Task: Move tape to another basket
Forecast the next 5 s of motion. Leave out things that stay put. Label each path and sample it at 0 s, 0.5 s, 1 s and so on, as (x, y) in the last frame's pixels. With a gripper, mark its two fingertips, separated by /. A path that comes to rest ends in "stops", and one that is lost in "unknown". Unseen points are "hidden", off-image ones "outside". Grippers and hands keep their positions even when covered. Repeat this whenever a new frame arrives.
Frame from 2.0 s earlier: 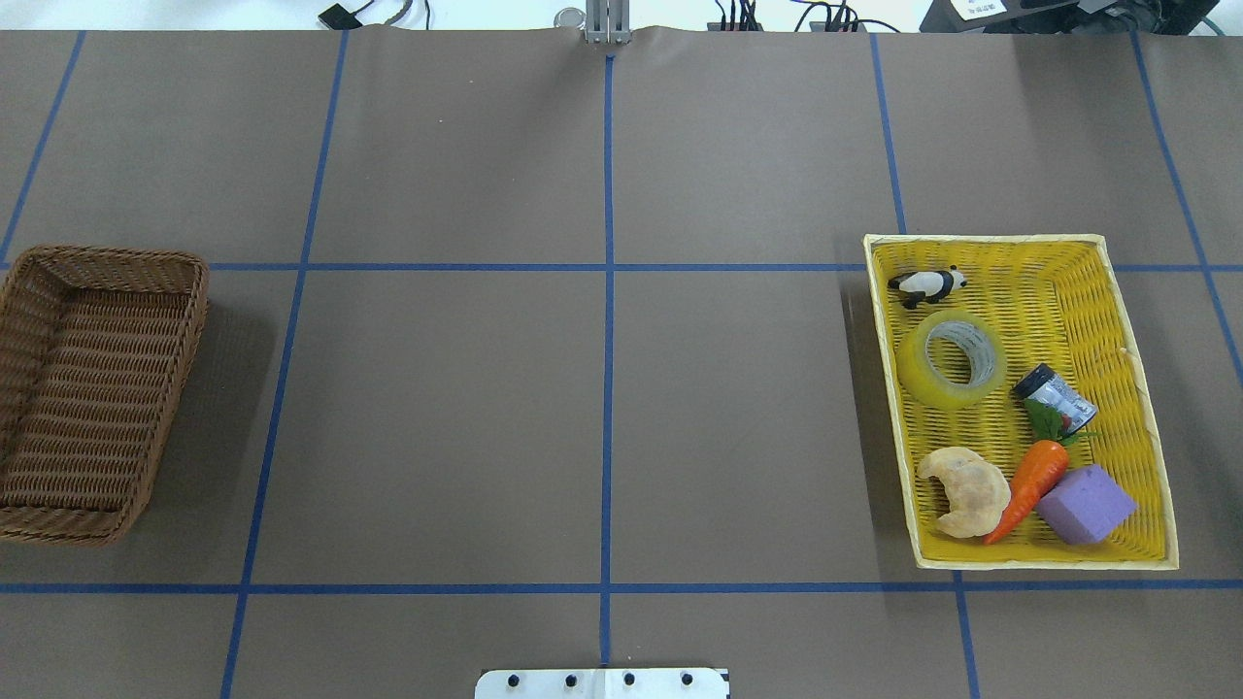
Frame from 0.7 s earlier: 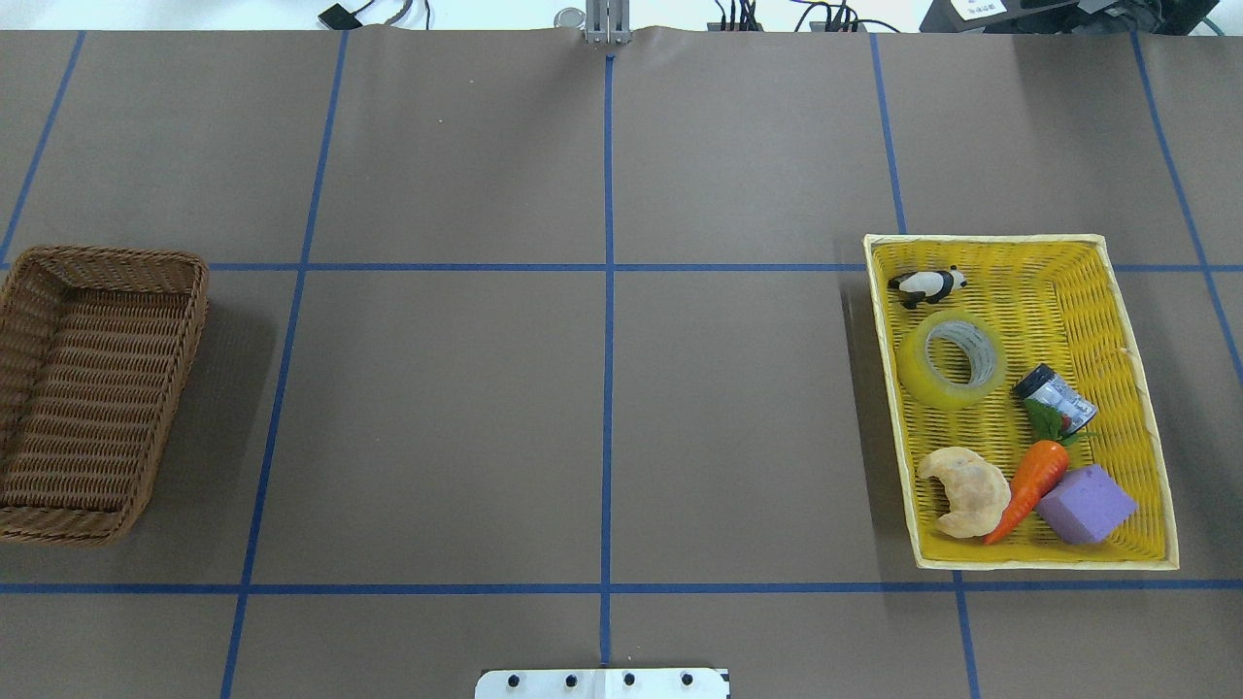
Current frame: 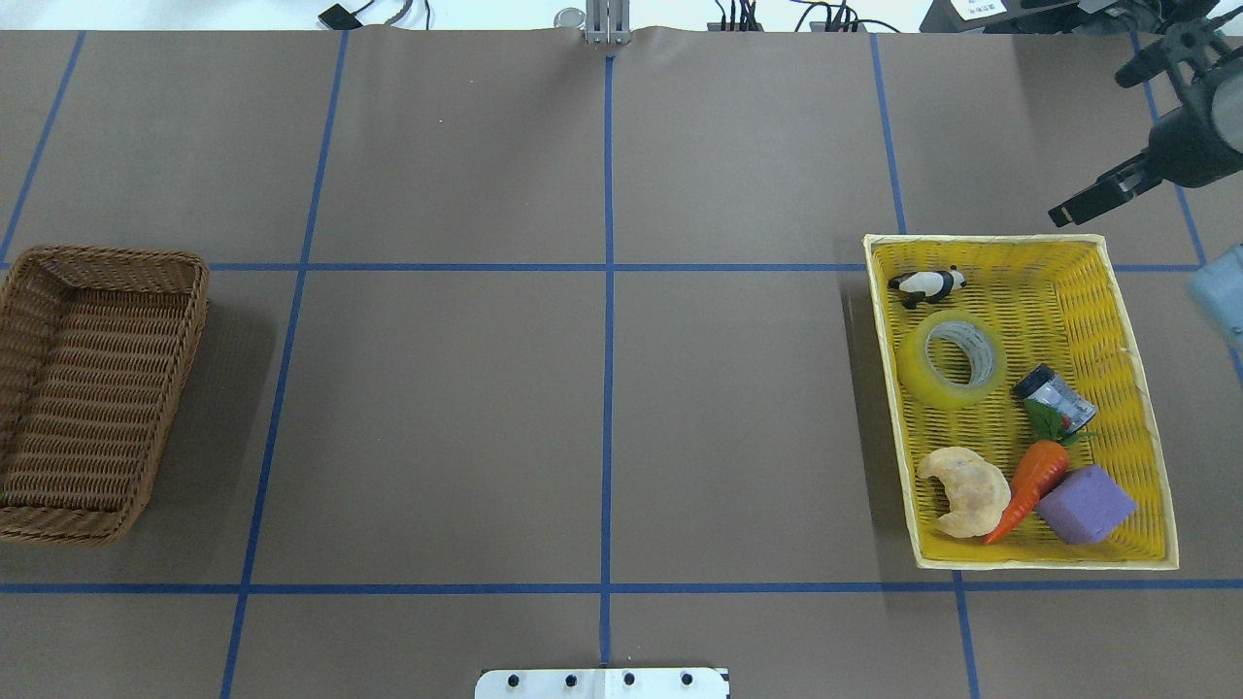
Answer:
roll of yellowish tape: (952, 359) (952, 359) (952, 359) (952, 359) (956, 361) (973, 327) (965, 261) (899, 195) (780, 181) (667, 190) (575, 194)
robot's left gripper: outside outside outside outside outside outside outside outside outside (4, 59)/(62, 98) (150, 107)/(188, 135)
robot's right gripper: (1053, 220)/(1107, 187) (995, 281)/(1045, 247) (964, 337)/(1014, 304) (959, 355)/(1006, 321) (968, 349)/(986, 335) (989, 316)/(1001, 307) (988, 245)/(1000, 236) (922, 185)/(935, 178) (800, 175)/(815, 169) (693, 184)/(710, 179) (605, 190)/(622, 187)

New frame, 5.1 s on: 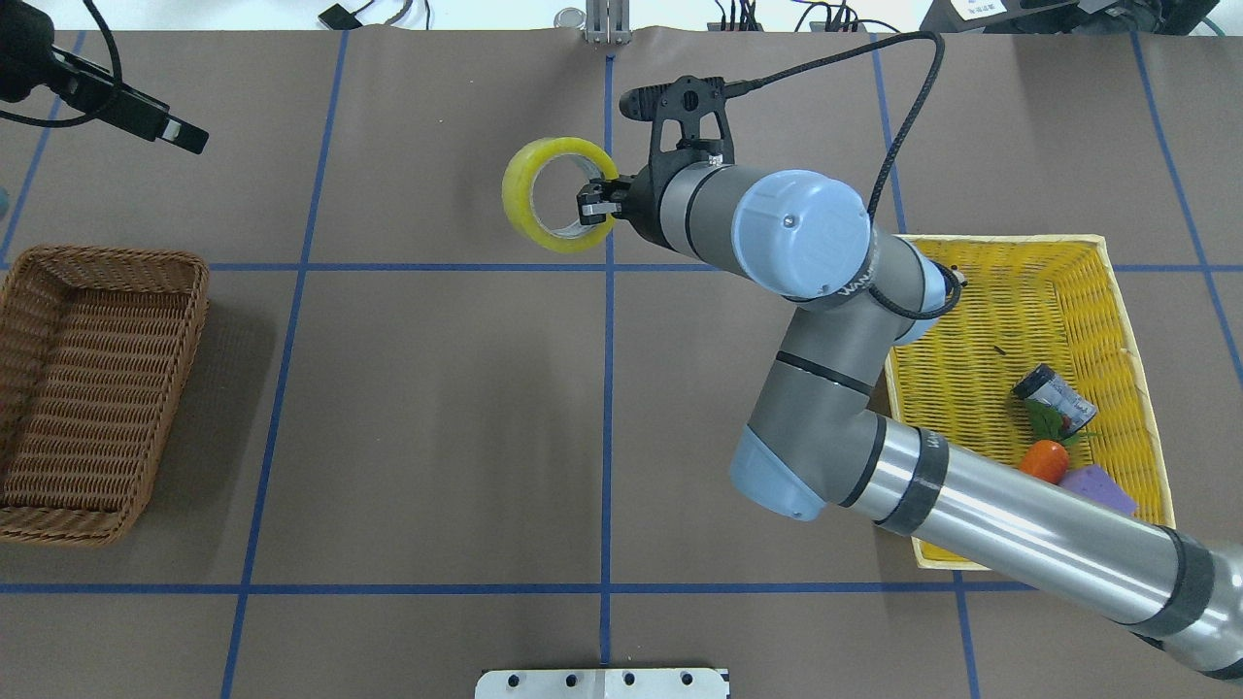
roll of yellowish tape: (561, 194) (487, 190) (441, 215) (411, 239) (390, 239) (384, 238) (383, 236) (383, 237) (379, 241) stops
robot's left gripper: (165, 114)/(200, 142) (262, 158)/(287, 188) (306, 168)/(330, 199) (317, 176)/(341, 207) (322, 179)/(348, 206) (328, 187)/(355, 214) (339, 199)/(364, 226) (355, 213)/(371, 230) (353, 217)/(369, 233) (349, 220)/(365, 235) (343, 221)/(364, 228)
robot's right gripper: (591, 187)/(608, 184) (515, 176)/(533, 172) (474, 211)/(493, 207) (446, 230)/(465, 226) (426, 230)/(445, 225) (422, 230)/(442, 226) (419, 228)/(440, 223) (412, 232)/(449, 224) (393, 259)/(482, 239) (423, 256)/(514, 239) (570, 173)/(649, 164)

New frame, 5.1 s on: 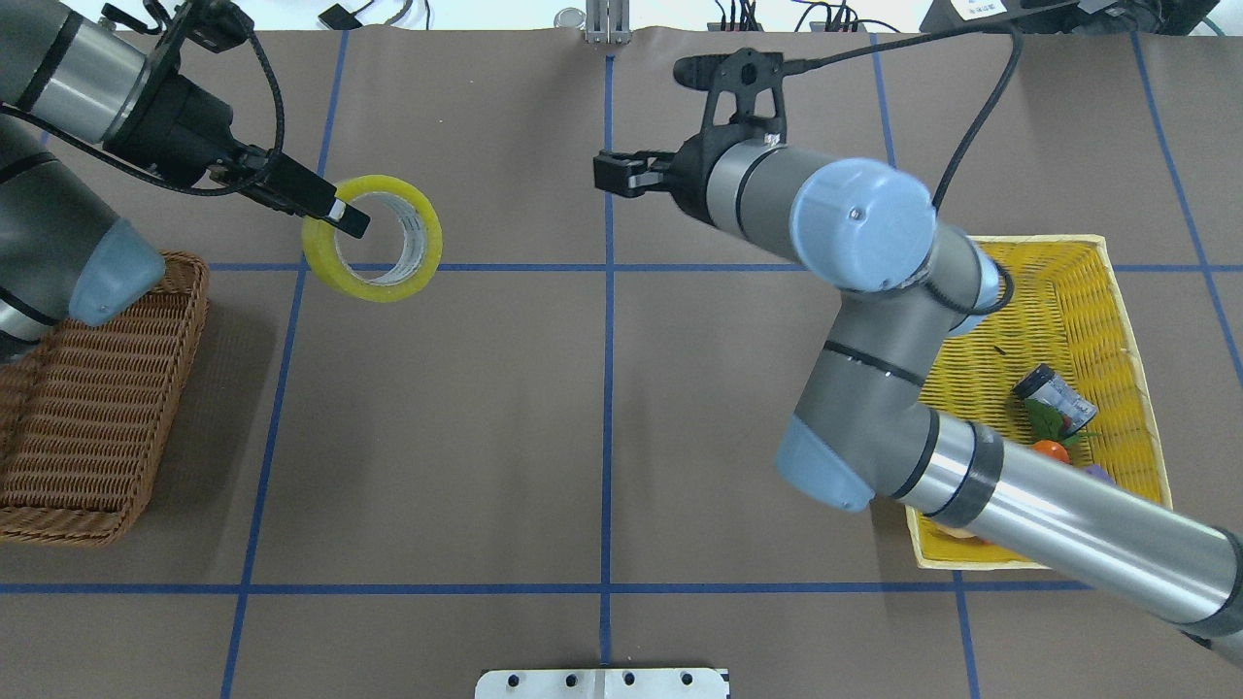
roll of yellowish tape: (371, 239) (289, 242) (207, 246) (127, 264) (69, 336) (60, 366) (68, 366) (67, 342) stops
robot's left gripper: (341, 222)/(363, 227) (306, 207)/(330, 203) (203, 191)/(225, 179) (97, 260)/(114, 248) (41, 338)/(53, 331) (31, 355)/(42, 350) (21, 354)/(36, 350) (1, 313)/(16, 306) outside outside outside
robot's right gripper: (598, 161)/(676, 152) (797, 95)/(873, 87) (1030, 96)/(1105, 71) (1218, 154)/outside outside outside outside outside outside outside outside

